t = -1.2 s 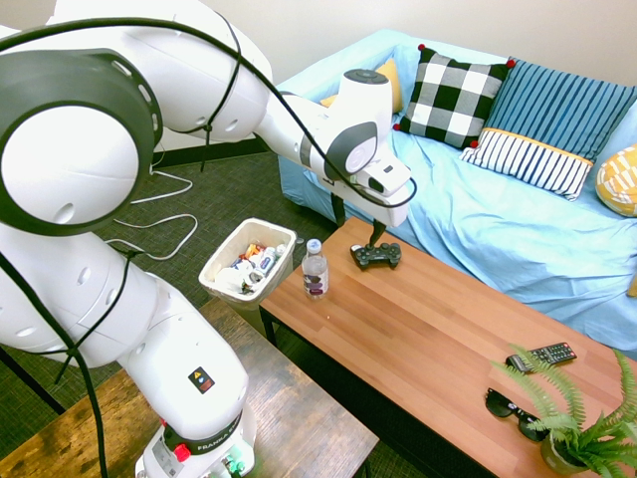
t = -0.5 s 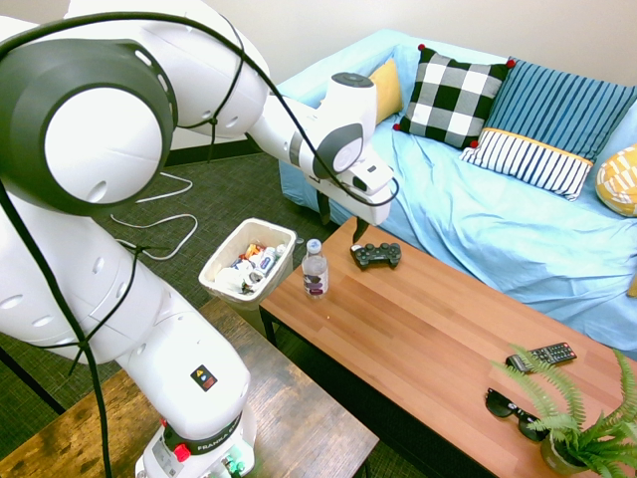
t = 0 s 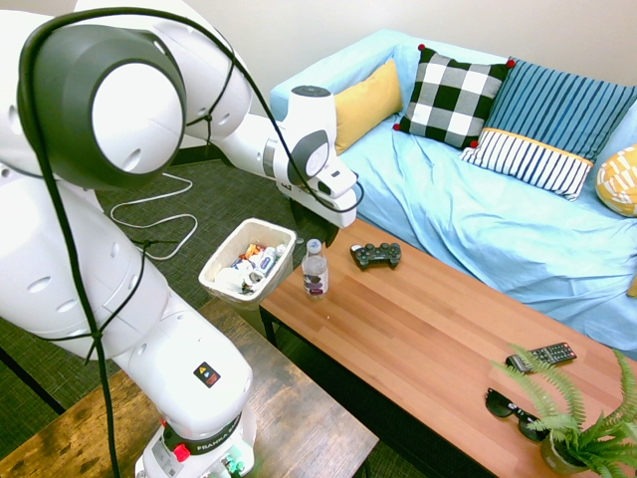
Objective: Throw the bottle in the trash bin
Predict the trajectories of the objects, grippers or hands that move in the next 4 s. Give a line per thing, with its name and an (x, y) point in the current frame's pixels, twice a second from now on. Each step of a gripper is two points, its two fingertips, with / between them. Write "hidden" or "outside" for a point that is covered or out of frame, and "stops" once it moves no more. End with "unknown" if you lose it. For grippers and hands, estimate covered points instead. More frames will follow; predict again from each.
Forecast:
clear plastic water bottle: (315, 271) (315, 271) (315, 271) (316, 272) (309, 265) (275, 231) (246, 203) (245, 210) (244, 215)
robot gripper: (300, 228)/(327, 247) (301, 237)/(327, 255) (303, 244)/(327, 260) (307, 249)/(325, 260) (300, 244)/(311, 251) (260, 210)/(273, 217) (226, 182)/(240, 188) (228, 191)/(241, 196) (229, 197)/(242, 201)

